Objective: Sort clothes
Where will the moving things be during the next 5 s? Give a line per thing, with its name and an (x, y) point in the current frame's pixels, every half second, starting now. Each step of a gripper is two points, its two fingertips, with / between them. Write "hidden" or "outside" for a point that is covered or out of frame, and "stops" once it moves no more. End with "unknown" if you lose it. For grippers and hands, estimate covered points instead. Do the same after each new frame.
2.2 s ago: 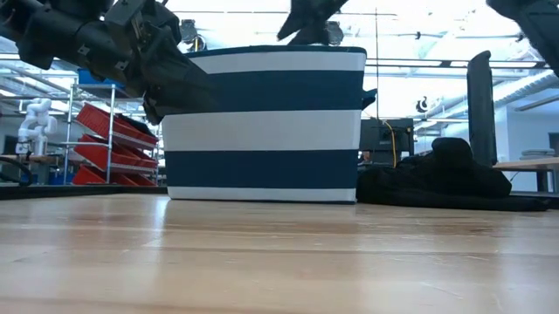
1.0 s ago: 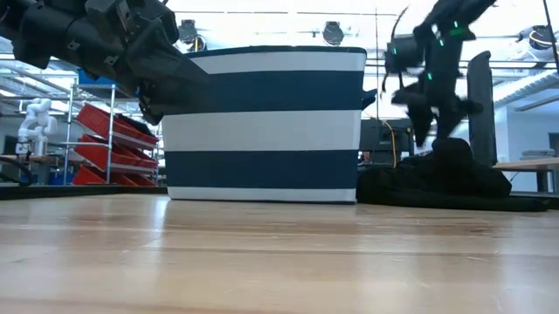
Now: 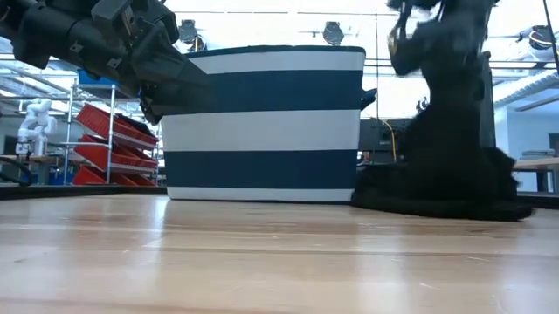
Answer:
black shirt: (444, 170) (402, 141) (367, 155) (369, 161) (370, 167) (374, 163) (378, 150) (379, 145) (377, 147) stops
robot's left gripper: (216, 103)/(215, 86) (219, 93)/(219, 73) (206, 79)/(203, 51) (180, 88)/(175, 58) (185, 117)/(186, 96) (184, 116)/(184, 97) (197, 120)/(200, 105) (194, 123)/(193, 106) (245, 16)/outside (265, 103)/(277, 105) (223, 172)/(228, 181)
robot's right gripper: (437, 133)/(437, 133) outside (450, 22)/(442, 42) outside/(494, 13) (346, 59)/(334, 80) (375, 136)/(358, 131) (373, 79)/(373, 79) outside outside stops

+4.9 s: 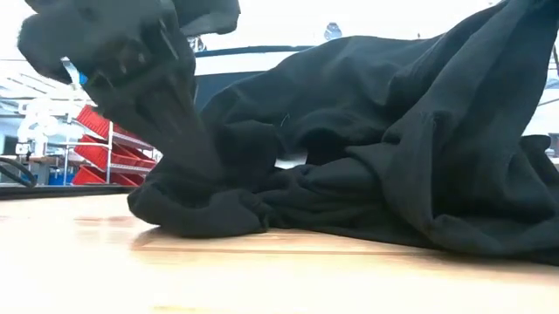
black shirt: (376, 148) (376, 147) (375, 150) (371, 162) (371, 168) (371, 173) (371, 171) (389, 118) (341, 87) (328, 83) (306, 61)
robot's left gripper: (225, 171)/(231, 178) (195, 208)/(194, 220) (209, 198)/(208, 199) (215, 160)/(215, 161) (221, 156)/(221, 157) (222, 156)/(221, 156) (215, 156)/(214, 156) (212, 17)/(212, 17) outside outside outside
robot's right gripper: outside outside outside outside (546, 80)/(520, 85) (518, 124)/(495, 124) (523, 141)/(523, 141) outside outside outside outside

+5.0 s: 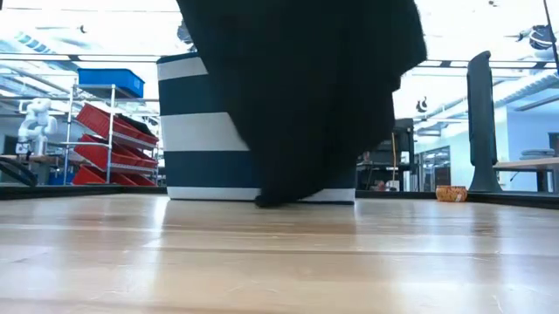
black shirt: (306, 61) (336, 96) (279, 144) (293, 196) (298, 206) (304, 208) (319, 210) (335, 213) (351, 199) (350, 187) (319, 205)
robot's left gripper: outside outside outside (164, 8)/(163, 8) (161, 100)/(161, 100) (166, 109)/(157, 103) (181, 5)/outside outside outside outside outside
robot's right gripper: outside outside outside (486, 76)/(486, 76) (495, 115)/(495, 115) (534, 112)/(526, 120) outside/(532, 224) outside outside (388, 24)/(386, 27) (304, 127)/(304, 129)

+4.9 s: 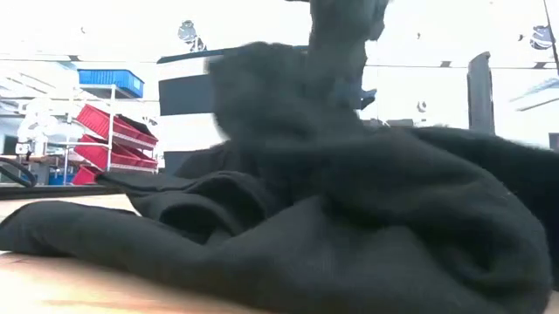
black shirt: (319, 202) (319, 213) (319, 211) (322, 212) (341, 213) (356, 193) (348, 180) (340, 185) (331, 198) (326, 205) (323, 203)
robot's right gripper: (300, 85)/(300, 87) (325, 144)/(323, 150) (439, 64)/(419, 86) outside outside (428, 59)/(427, 59) (291, 68)/(291, 69) (282, 70)/(280, 84) (264, 131)/(268, 133) (261, 265)/(269, 244) (271, 266)/(275, 254)

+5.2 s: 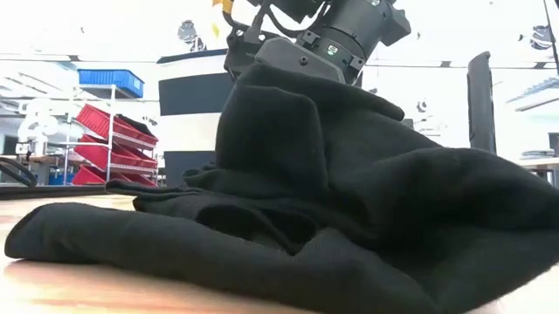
black shirt: (321, 202) (354, 208) (360, 202) (360, 201) (365, 201) (370, 201) (376, 201) (388, 145) (394, 90) (374, 38) (333, 11)
robot's left gripper: outside outside outside outside outside outside outside outside outside outside (186, 8)/outside
robot's right gripper: (273, 265)/(275, 259) (272, 191)/(281, 197) (261, 58)/(268, 97) (245, 131)/(259, 141) (236, 240)/(255, 223) (268, 273)/(281, 252) (280, 267)/(283, 261) (265, 123)/(266, 129) outside outside outside

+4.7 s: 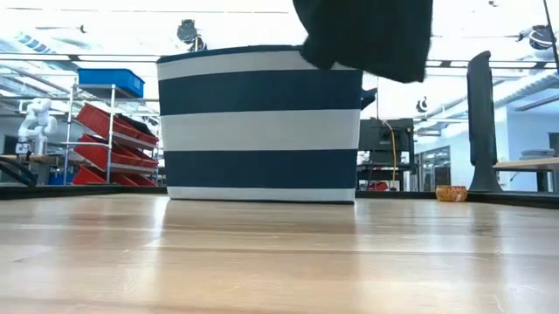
black shirt: (367, 17) (310, 7) (279, 26) hidden hidden hidden hidden hidden hidden hidden hidden
navy and white striped basket: (262, 124) (262, 124) (262, 124) (262, 124) (262, 124) (306, 123) (324, 123) (324, 123) (310, 123) (291, 123) (291, 123)
robot's left gripper: outside (222, 17)/outside (286, 69)/(293, 47) (286, 94)/(290, 82) (290, 111)/(291, 108) (295, 120)/(294, 117) (286, 131)/(282, 132) (284, 135)/(279, 136) (271, 147)/(263, 149) stops
robot's right gripper: outside outside outside (237, 29)/(239, 33) (269, 91)/(271, 94) (345, 128)/(345, 129) (319, 119)/(320, 121) (255, 97)/(258, 100) (222, 91)/(224, 96) (235, 100)/(238, 103) (287, 114)/(289, 117)

